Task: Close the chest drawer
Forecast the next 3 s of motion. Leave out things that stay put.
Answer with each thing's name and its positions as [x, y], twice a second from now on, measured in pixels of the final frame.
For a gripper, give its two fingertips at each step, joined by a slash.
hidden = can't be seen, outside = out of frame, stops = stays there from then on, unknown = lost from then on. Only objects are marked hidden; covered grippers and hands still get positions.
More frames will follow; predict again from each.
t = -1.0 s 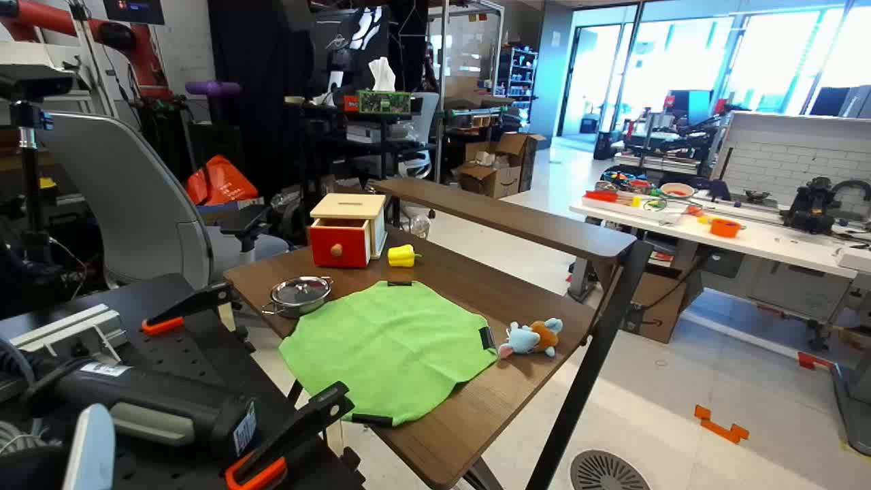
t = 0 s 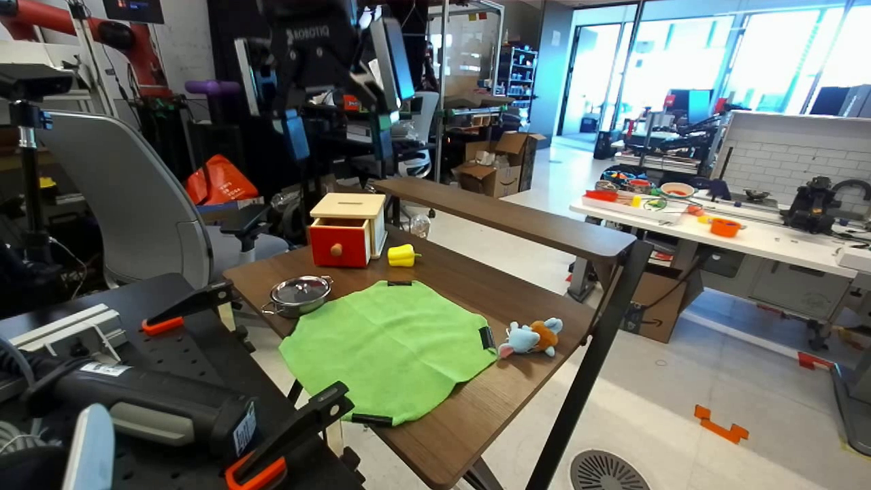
gripper: [382, 160]/[306, 161] [344, 241]/[283, 238] [351, 267]/[302, 264] [357, 256]/[314, 255] [360, 246]/[321, 245] [362, 242]/[323, 242] [363, 239]/[325, 238]

